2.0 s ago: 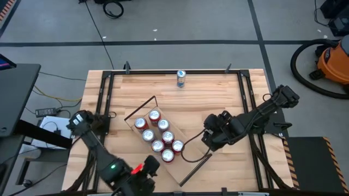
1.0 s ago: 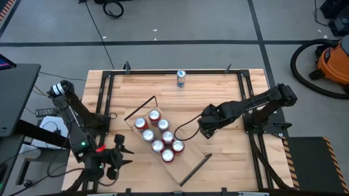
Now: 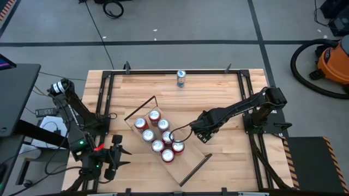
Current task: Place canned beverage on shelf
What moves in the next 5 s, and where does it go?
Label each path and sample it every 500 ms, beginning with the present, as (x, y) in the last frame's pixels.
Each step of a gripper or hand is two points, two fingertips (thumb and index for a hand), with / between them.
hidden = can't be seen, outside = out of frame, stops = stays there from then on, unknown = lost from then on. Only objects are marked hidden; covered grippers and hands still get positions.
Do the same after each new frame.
robot's right gripper: (208, 135)/(216, 127) (208, 134)/(214, 128) (200, 137)/(207, 131) (193, 153)/(200, 145) (192, 158)/(198, 150) (190, 160)/(198, 149) (189, 157)/(197, 146) (187, 150)/(194, 137) (201, 142)/(207, 131) (203, 144)/(209, 134) (201, 147)/(205, 140)

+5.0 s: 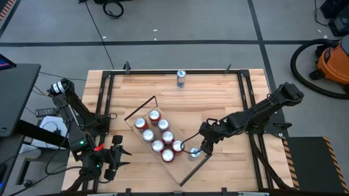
robot's right gripper: (201, 147)/(205, 140) (201, 148)/(203, 144) (201, 147)/(201, 144) (201, 148)/(201, 145) (201, 148)/(201, 145) (203, 148)/(204, 145) (204, 151)/(206, 147) (204, 150)/(207, 145) (198, 149)/(201, 144) (196, 153)/(198, 148) (198, 147)/(201, 143)

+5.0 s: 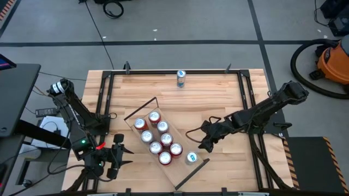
slim silver can with blue tab: (191, 158) (191, 158) (190, 159) (189, 160) (186, 162) (185, 164) (184, 165) (182, 166) (181, 167) stops
robot's right gripper: (198, 147)/(201, 143) (196, 151)/(200, 146) (195, 153)/(199, 148) (194, 157)/(198, 151) (191, 158)/(195, 152) (191, 161)/(195, 155) (191, 163)/(194, 157) (190, 165)/(194, 159) (189, 166)/(192, 160) (187, 166)/(190, 160) (186, 167)/(189, 161)

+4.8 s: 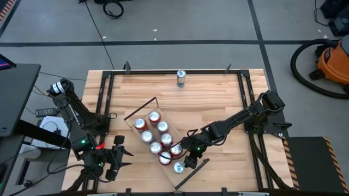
robot's left gripper: (134, 156)/(132, 164) (134, 156)/(132, 164) (134, 155)/(132, 163) (135, 140)/(135, 146) (138, 127)/(139, 133) stops
robot's right gripper: (185, 167)/(188, 162) (190, 164)/(193, 158) (188, 135)/(192, 128) (184, 102)/(188, 95) (181, 87)/(186, 77) (176, 77)/(182, 67) (177, 77)/(183, 68) (178, 79)/(185, 70) (179, 80)/(185, 70) (178, 76)/(185, 67) (178, 79)/(184, 70)

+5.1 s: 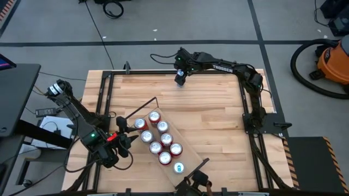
slim silver can with blue tab: (181, 78) (180, 79) (180, 81) (179, 83) (182, 97) (188, 121) (192, 140) (193, 150) (192, 152) (191, 155) (191, 156)
human hand: (198, 192)/(208, 183) (197, 193)/(207, 186) (196, 195)/(206, 191) outside outside outside outside outside outside outside outside
robot's right gripper: (178, 79)/(184, 70) (178, 79)/(183, 72) (178, 81)/(182, 75) (177, 83)/(181, 76) (181, 97)/(184, 89) (187, 118)/(190, 109) (193, 144)/(197, 134) (193, 158)/(196, 148) (191, 160)/(194, 149) (191, 161)/(193, 150) (189, 162)/(192, 149)

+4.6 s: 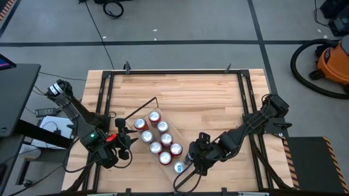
robot's left gripper: (138, 131)/(139, 138) (137, 133)/(138, 140) (132, 142)/(132, 150) (121, 129)/(121, 137) (120, 120)/(120, 128) (119, 118)/(118, 126) (119, 116)/(119, 124) (124, 128)/(122, 136) (127, 123)/(124, 130) (131, 126)/(128, 133) (133, 126)/(130, 132)
robot's right gripper: (191, 161)/(193, 150) (189, 162)/(191, 149) (187, 152)/(189, 137) (190, 130)/(191, 116) (207, 100)/(207, 89) (208, 94)/(209, 86) (205, 95)/(204, 89) (218, 101)/(211, 93) (229, 106)/(221, 98) (229, 112)/(221, 103) (221, 102)/(220, 92)

